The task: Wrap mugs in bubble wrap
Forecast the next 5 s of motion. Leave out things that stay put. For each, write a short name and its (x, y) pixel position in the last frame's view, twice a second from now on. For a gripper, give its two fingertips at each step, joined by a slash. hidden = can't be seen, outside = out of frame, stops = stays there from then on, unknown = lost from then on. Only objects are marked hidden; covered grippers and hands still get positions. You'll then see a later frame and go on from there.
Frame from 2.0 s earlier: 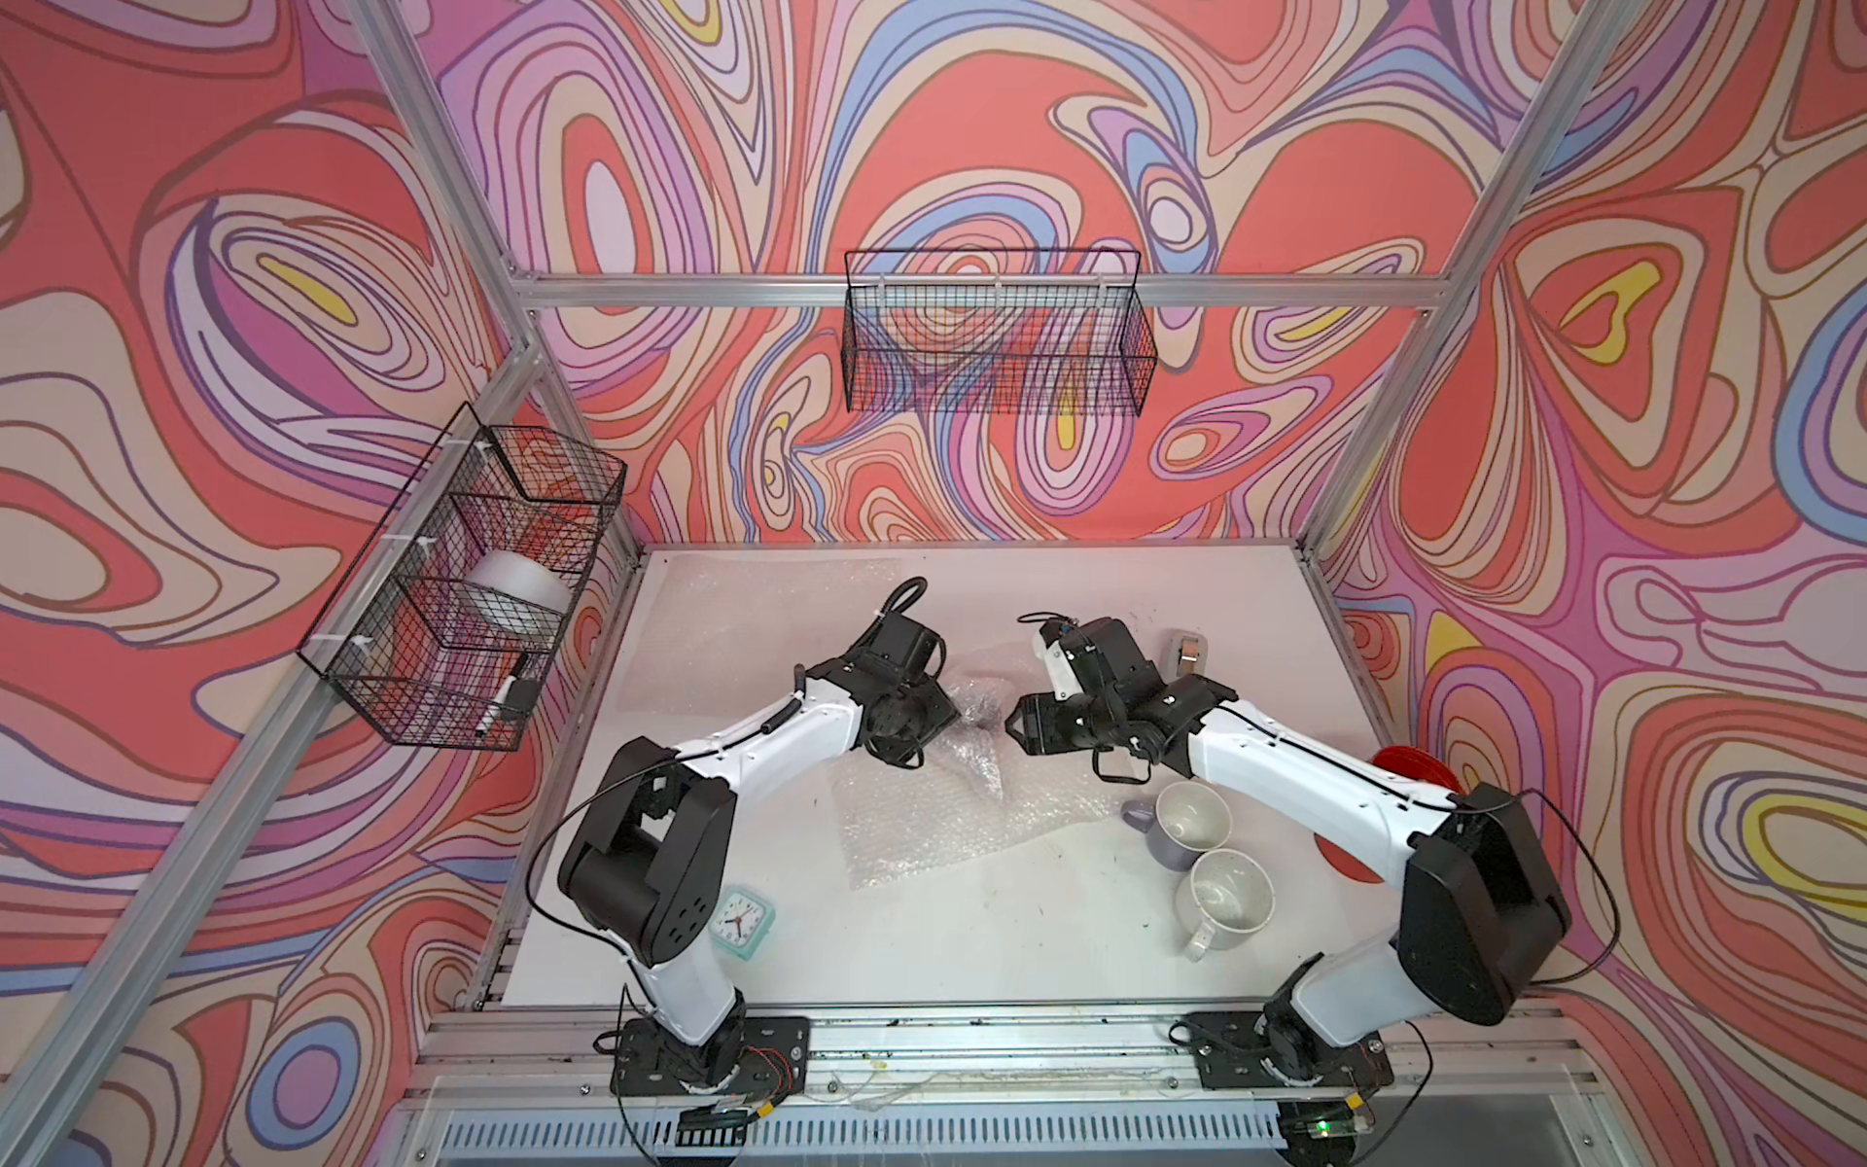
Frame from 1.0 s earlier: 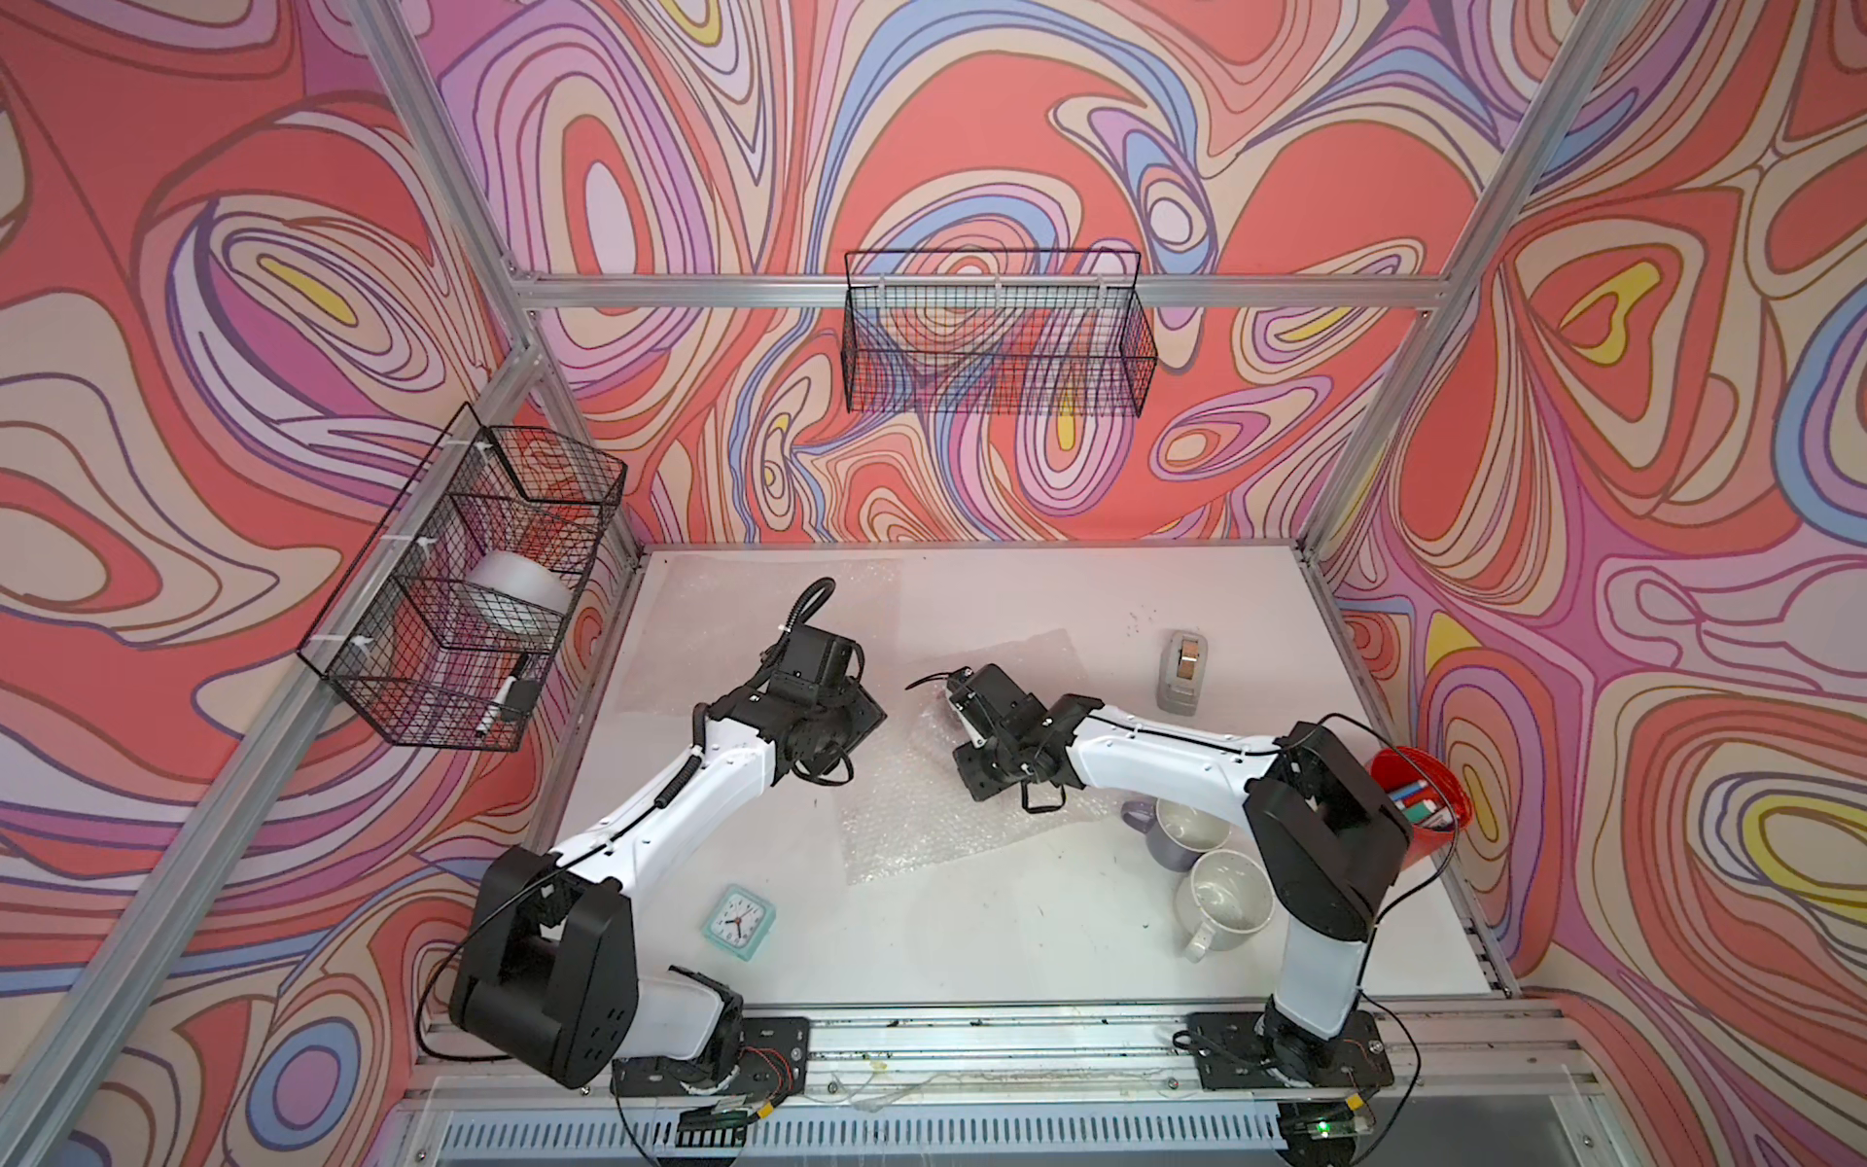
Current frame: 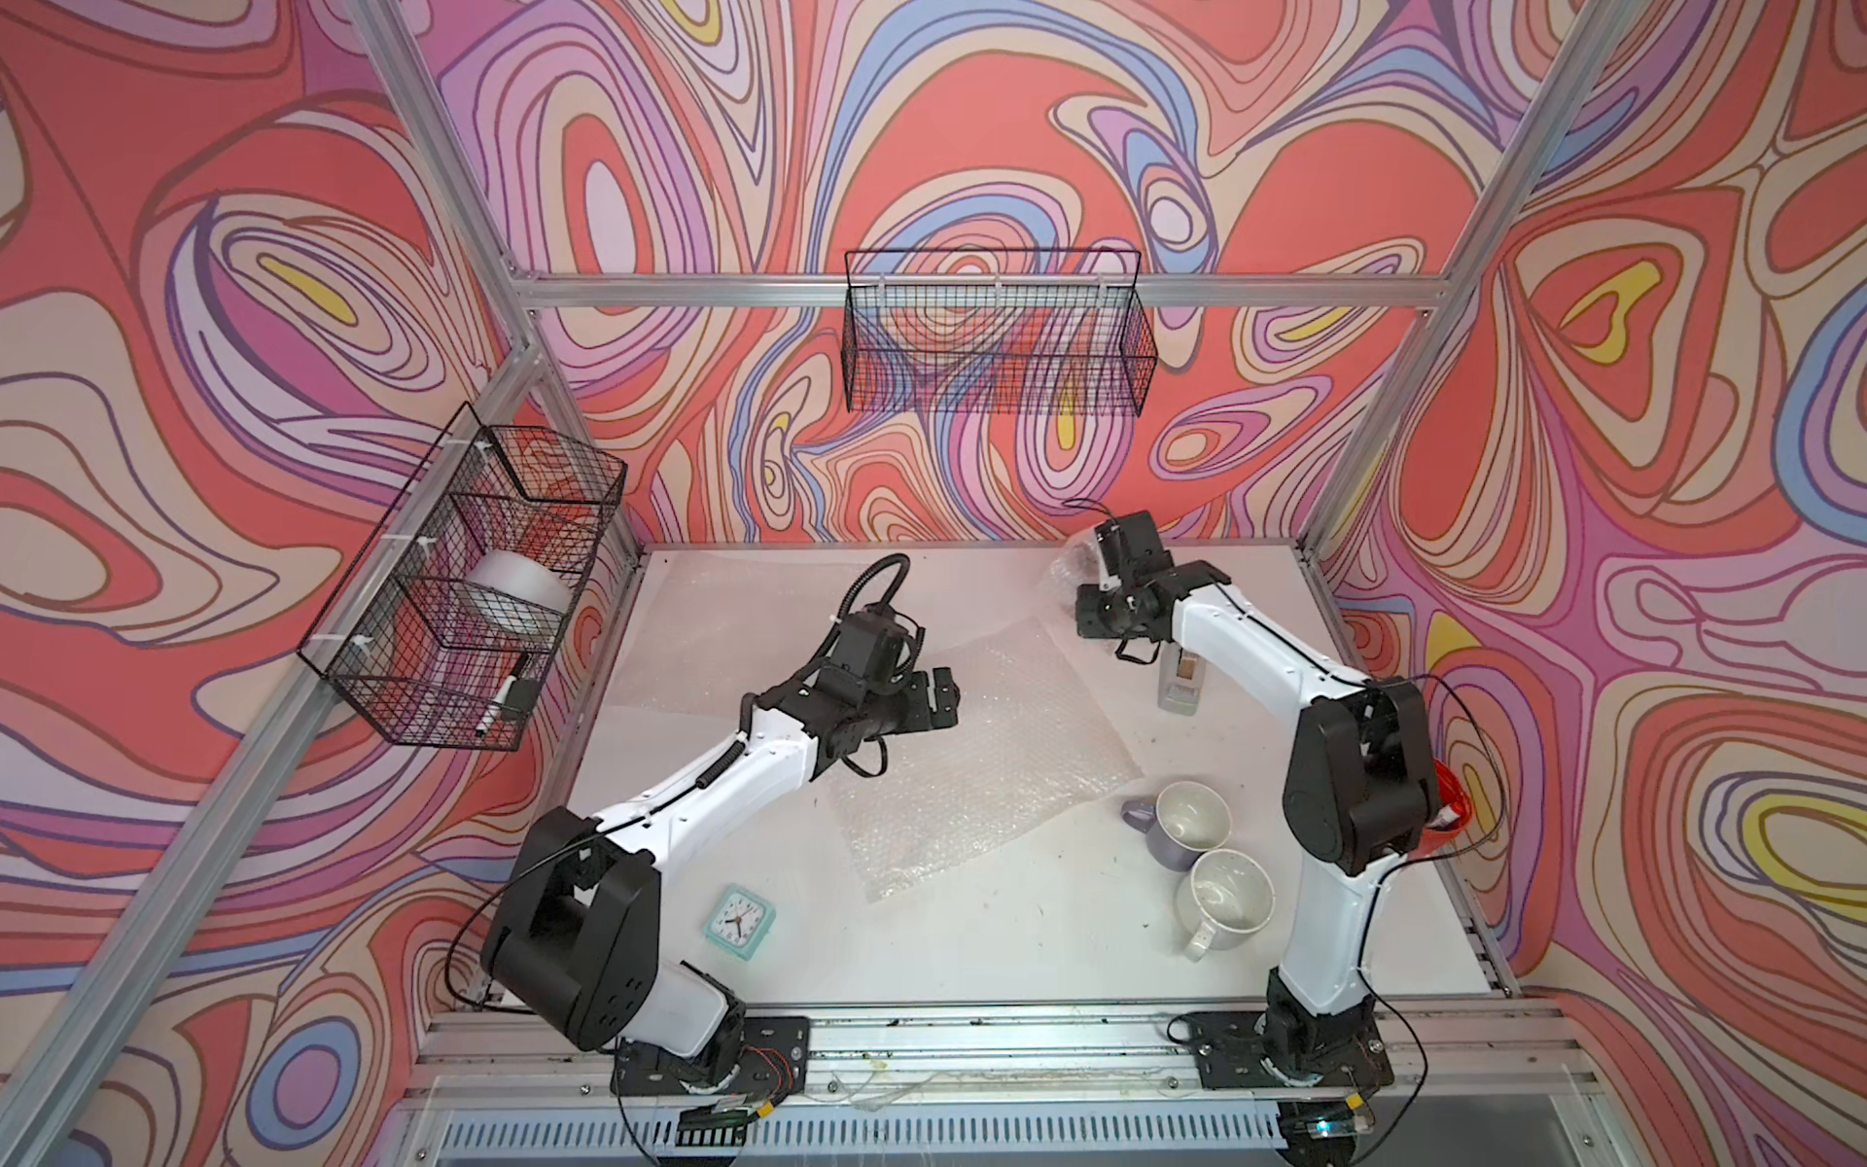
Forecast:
pink mug in bubble wrap: (1082, 578) (1102, 575) (1122, 572) stops
robot's left gripper: (889, 703)/(955, 694) (899, 714)/(964, 709) (880, 760)/(924, 750) (868, 790)/(901, 779) (861, 812)/(894, 801) (868, 770)/(899, 760) (855, 724)/(909, 707) (891, 717)/(956, 714) (1053, 757)/(1097, 803) (1128, 762)/(1133, 818) (1145, 790)/(1145, 825)
robot's right gripper: (1088, 619)/(1097, 619) (1127, 600)/(1136, 601) (1126, 594)/(1162, 596) (1058, 675)/(1066, 674) (1069, 696)/(1074, 696) (1100, 732)/(1104, 732) (1080, 670)/(1116, 673) (1117, 703)/(1162, 709) (1210, 711)/(1249, 735) (1251, 690)/(1287, 718) (1251, 691)/(1287, 719)

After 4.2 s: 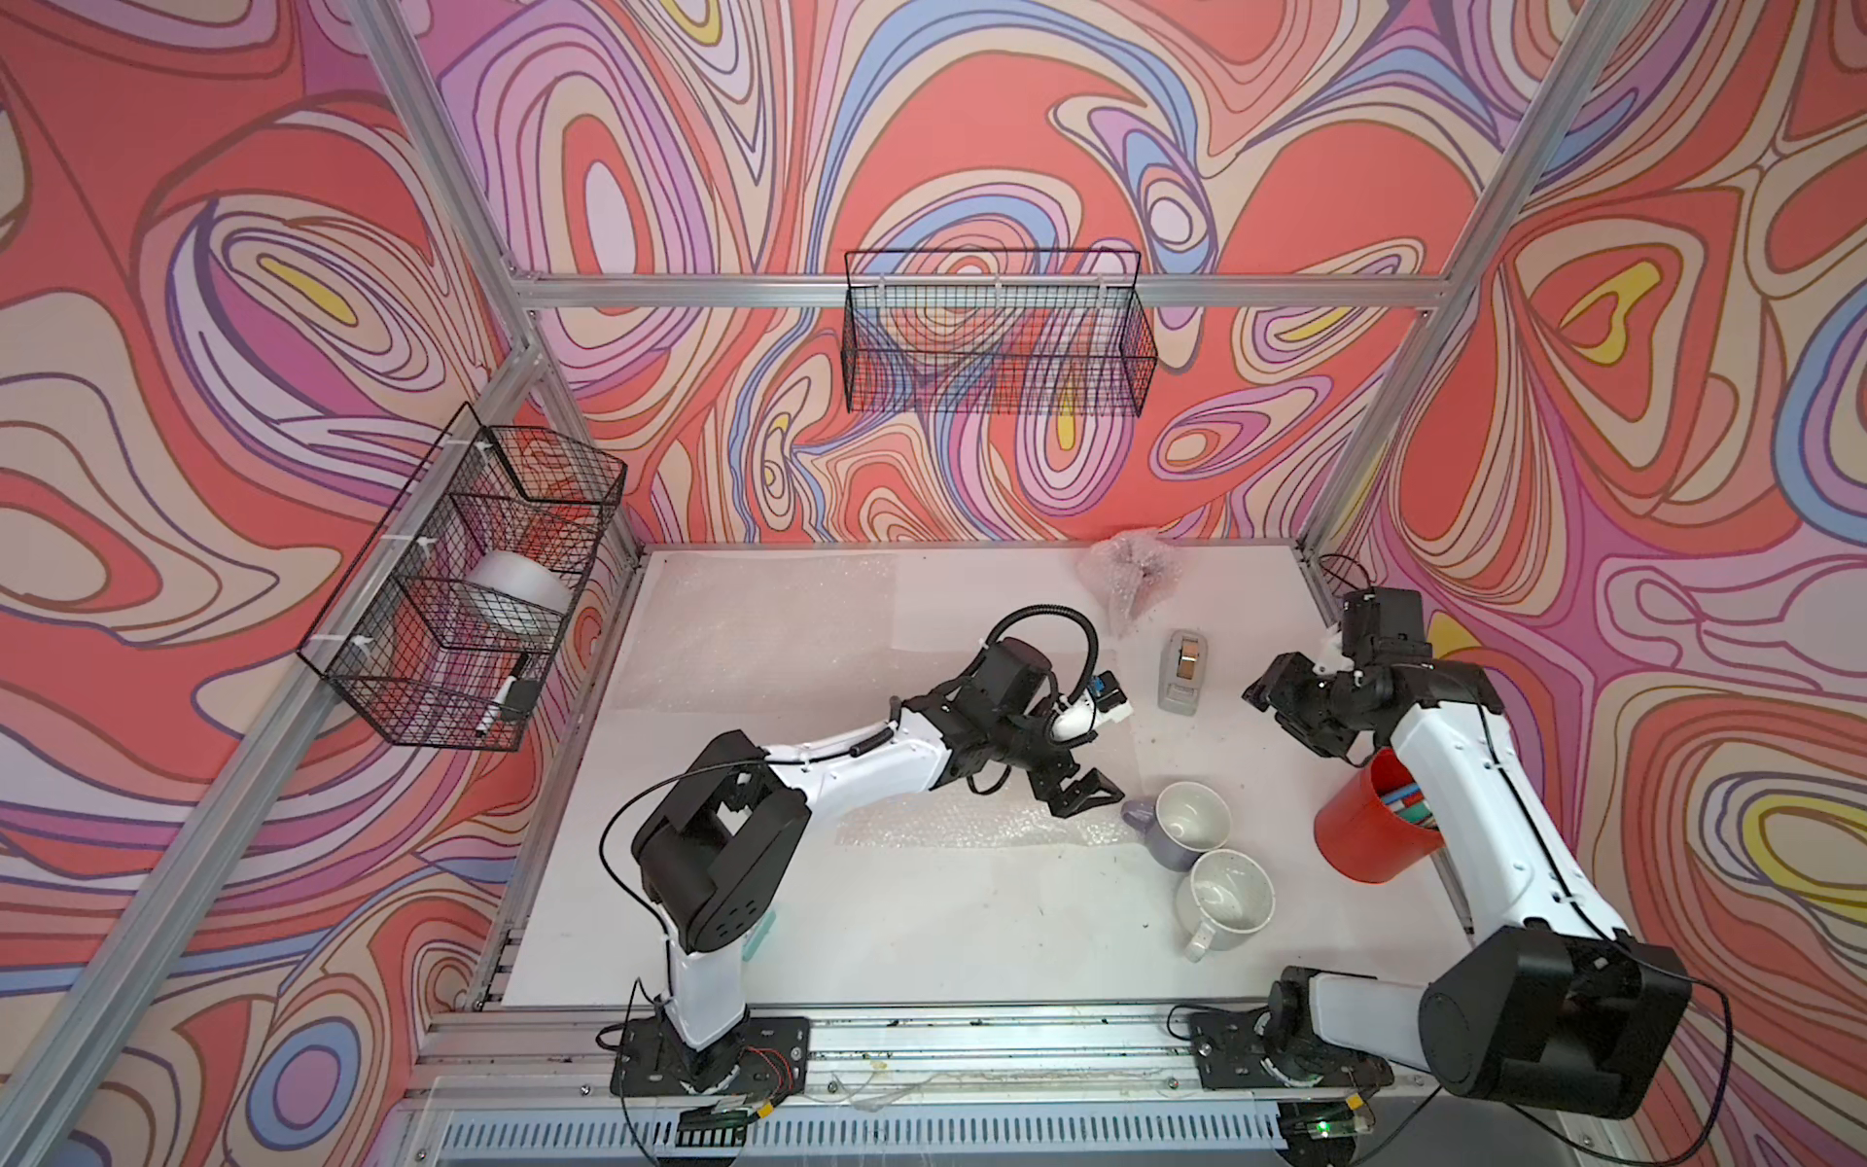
purple mug: (1181, 823) (1183, 824) (1184, 825) (1184, 826) (1186, 785) (1147, 749) (1079, 734) (1011, 718) (996, 715) stops
robot's left gripper: (1098, 743)/(1121, 799) (1132, 780)/(1133, 828) (1151, 802)/(1151, 829) (1149, 819)/(1148, 829) (1151, 806)/(1152, 816) (1073, 723)/(1081, 731) (995, 734)/(1005, 738) (986, 744)/(996, 746) stops
robot's right gripper: (1245, 695)/(1281, 723) (1251, 691)/(1287, 719) (1259, 695)/(1296, 722) (1263, 694)/(1300, 721) (1294, 673)/(1328, 699) (1170, 665)/(1210, 680) (1151, 656)/(1196, 679) (1149, 656)/(1193, 679) (1146, 660)/(1190, 681) (1147, 668)/(1191, 689) (1149, 675)/(1193, 695)

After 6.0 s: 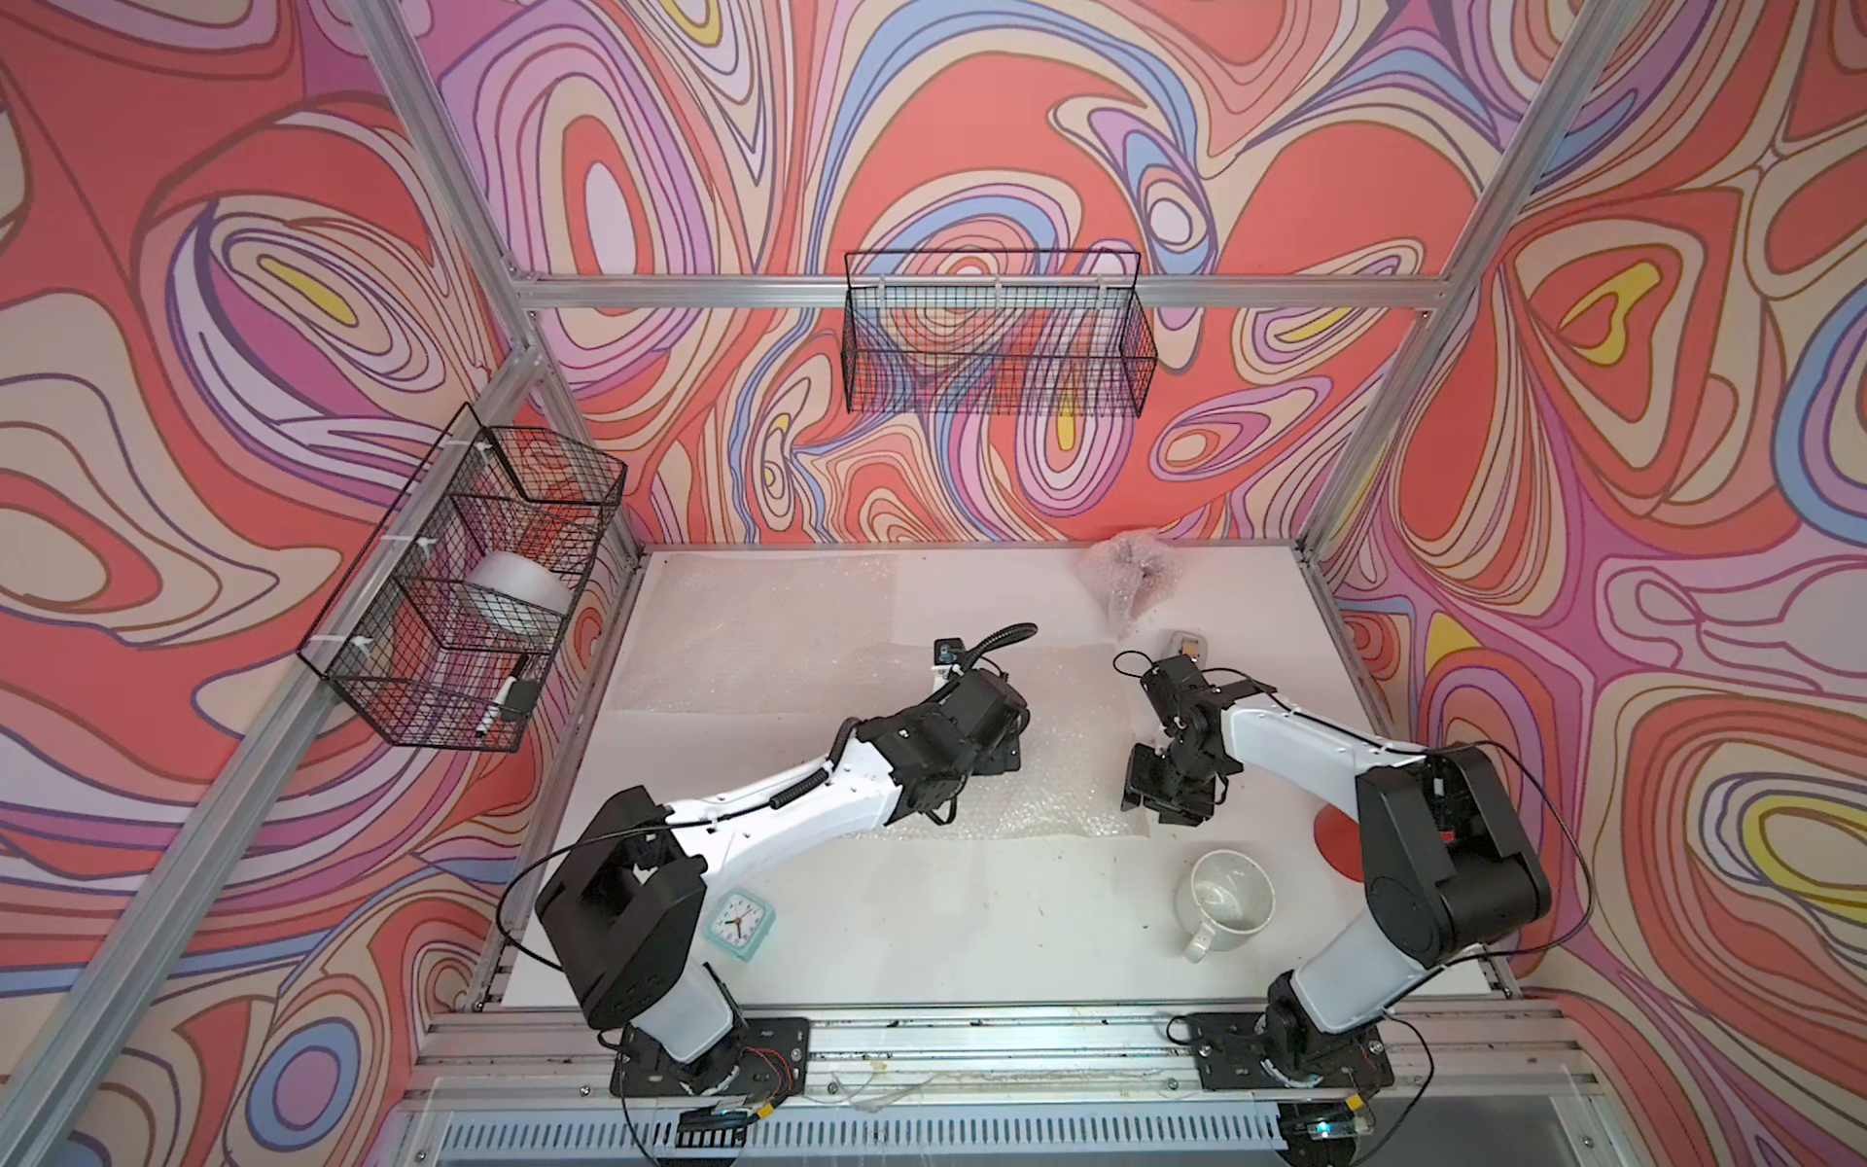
clear bubble wrap sheet: (992, 750) (987, 750) (973, 747) (952, 741) stops
robot's right gripper: (1124, 807)/(1158, 820) (1124, 812)/(1140, 819) (1070, 737)/(1071, 738) (1003, 695)/(1005, 696) (993, 699)/(996, 701) (988, 695)/(994, 699) (1002, 668)/(1032, 681) (1004, 702)/(1056, 711) (998, 721)/(1050, 729) (1022, 661)/(1073, 674) (1055, 618)/(1107, 634)

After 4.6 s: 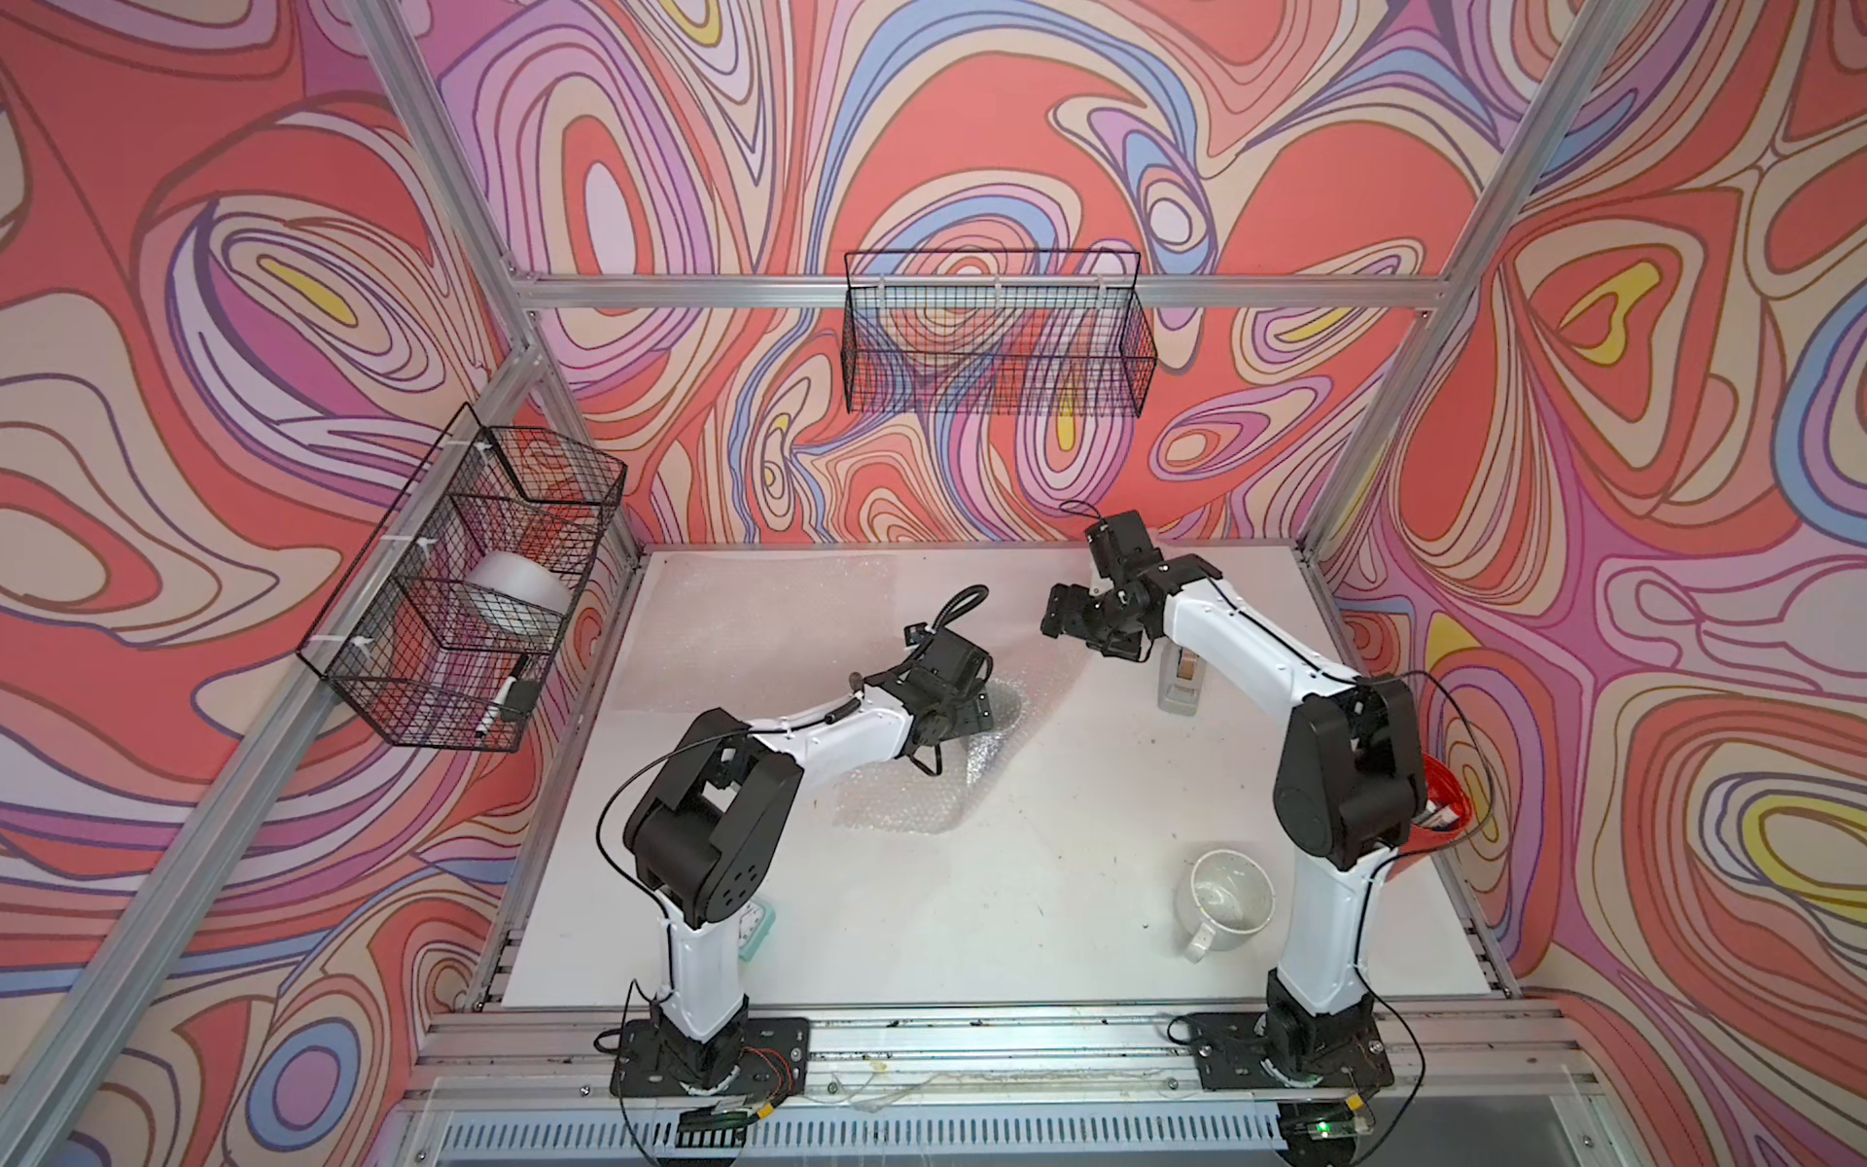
robot's right gripper: (1043, 627)/(1096, 643) (1059, 623)/(1108, 638) (1071, 626)/(1094, 633) (1075, 633)/(1076, 633) (1062, 619)/(1062, 619) (1029, 633)/(1030, 633) (1055, 594)/(1107, 612) (1070, 622)/(1110, 638) (1075, 624)/(1103, 636) (1089, 631)/(1092, 632) (1076, 615)/(1077, 616)

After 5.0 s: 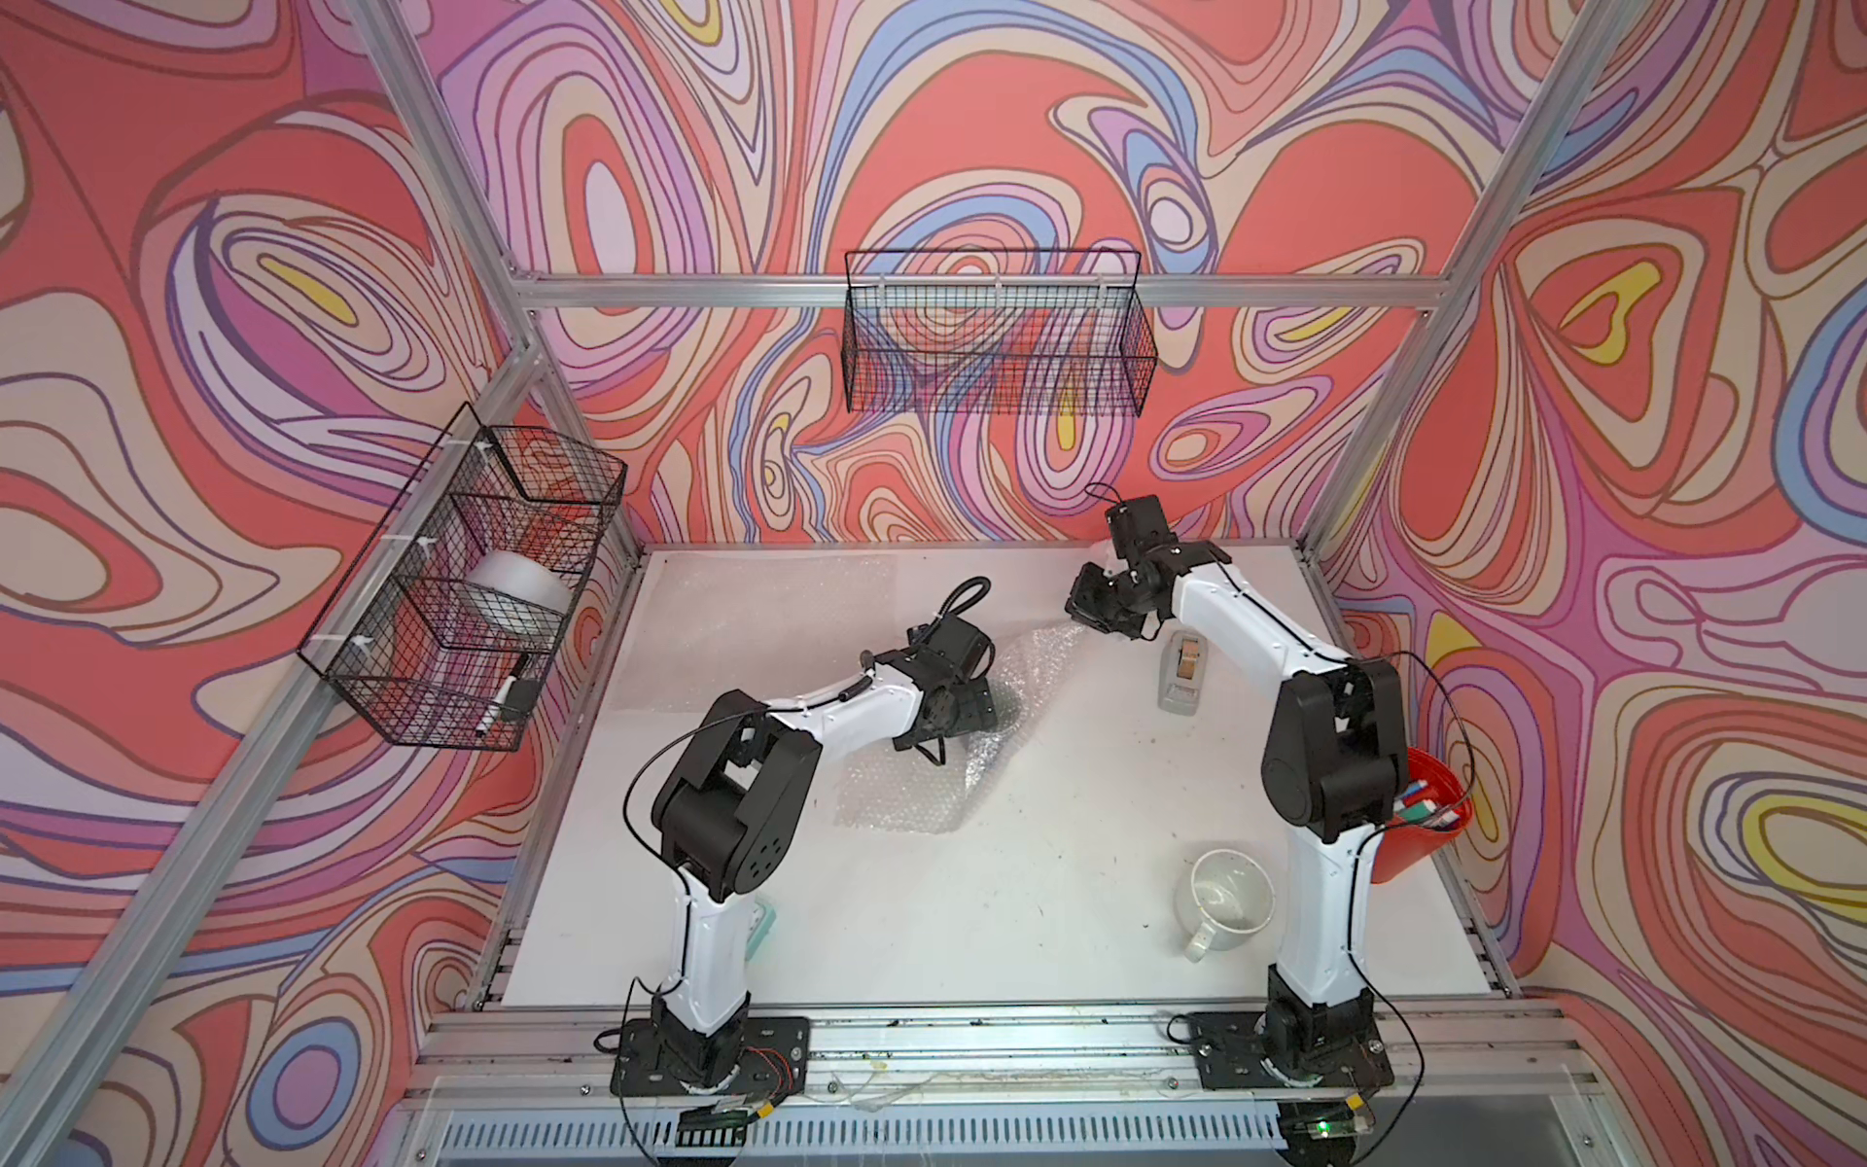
robot's left gripper: (919, 728)/(979, 712) (919, 729)/(980, 712) (920, 730)/(981, 713) (926, 728)/(969, 714) (927, 731)/(968, 715) (892, 726)/(938, 704) (918, 711)/(964, 686) stops
robot's right gripper: (1076, 615)/(1077, 616) (1047, 627)/(1048, 627) (991, 669)/(991, 670) (990, 697)/(991, 698) (978, 716)/(979, 716) (970, 724)/(971, 724) (966, 725)/(967, 725) (965, 724)/(966, 724) (963, 716)/(979, 712) (992, 678)/(1020, 671) (1004, 701)/(1033, 694)

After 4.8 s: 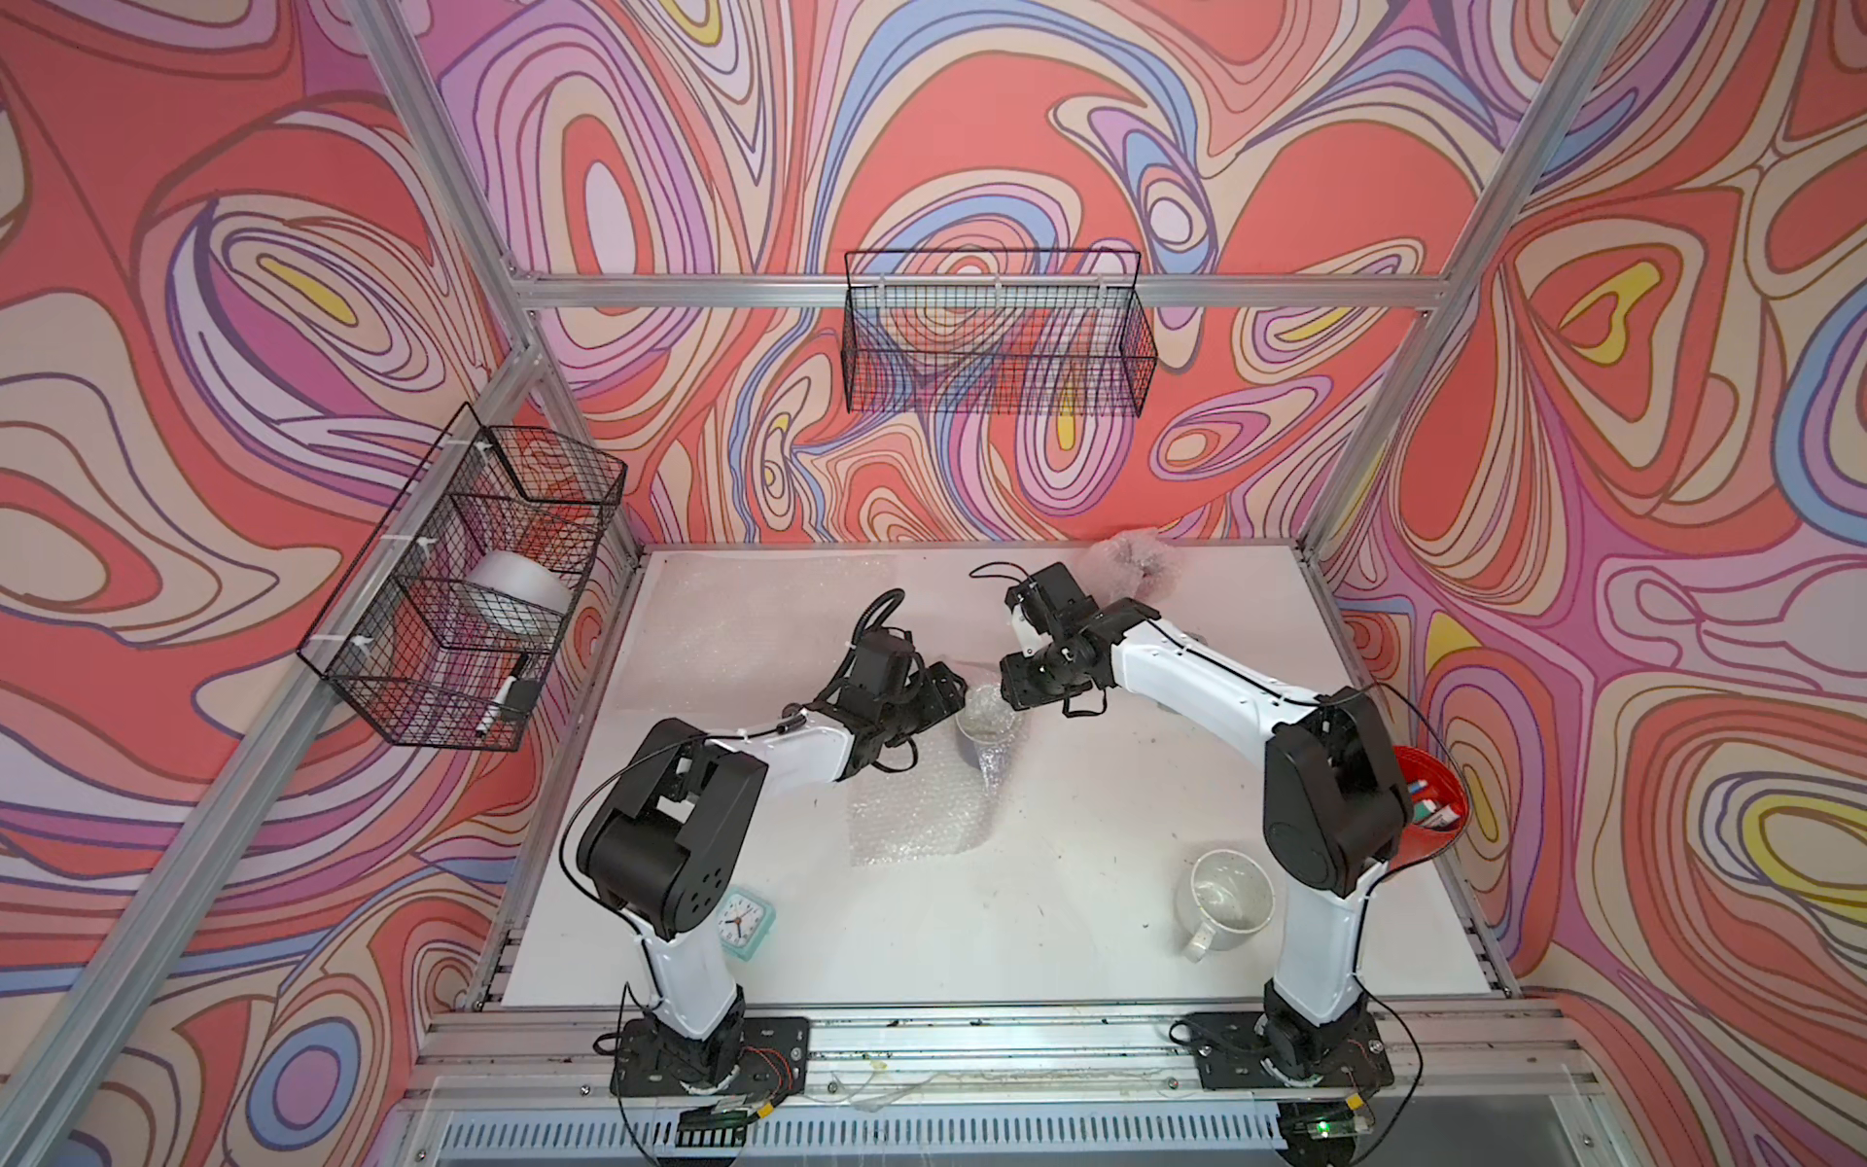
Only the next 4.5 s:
robot's left gripper: (926, 710)/(966, 686) (908, 712)/(954, 690) (814, 700)/(860, 680) (823, 694)/(867, 676) (842, 695)/(879, 679) (859, 689)/(873, 682) (875, 669)/(875, 669) (966, 673)/(967, 673) (1001, 719)/(1001, 719) (999, 732)/(1001, 732)

